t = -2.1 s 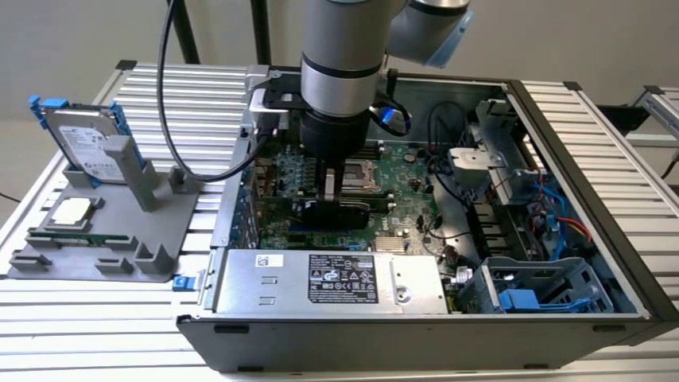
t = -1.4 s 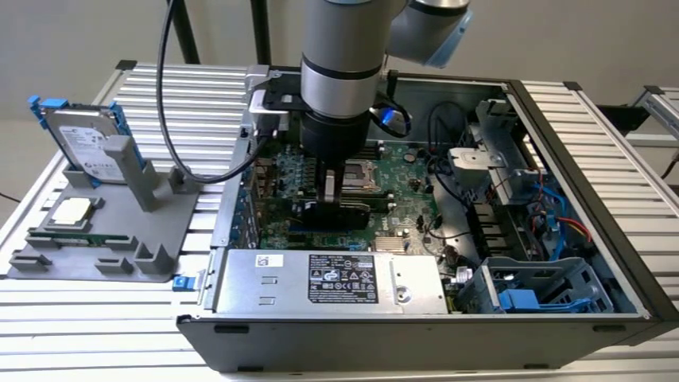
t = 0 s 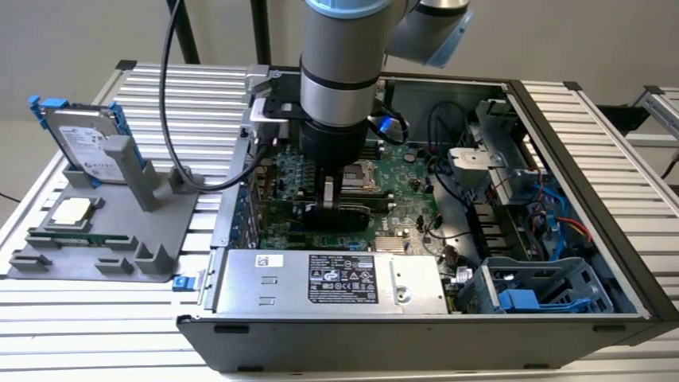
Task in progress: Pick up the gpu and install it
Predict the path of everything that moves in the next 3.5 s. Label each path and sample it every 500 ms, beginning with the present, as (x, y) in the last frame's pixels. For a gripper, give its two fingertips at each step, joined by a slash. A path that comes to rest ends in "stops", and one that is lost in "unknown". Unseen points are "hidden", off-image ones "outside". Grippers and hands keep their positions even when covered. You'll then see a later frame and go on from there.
gripper: (324, 217)/(324, 217) (324, 217)/(324, 217) (324, 214)/(324, 220) (325, 189)/(324, 237) (325, 185)/(325, 232) (326, 174)/(326, 222) (326, 199)/(326, 199) (326, 199)/(326, 199)

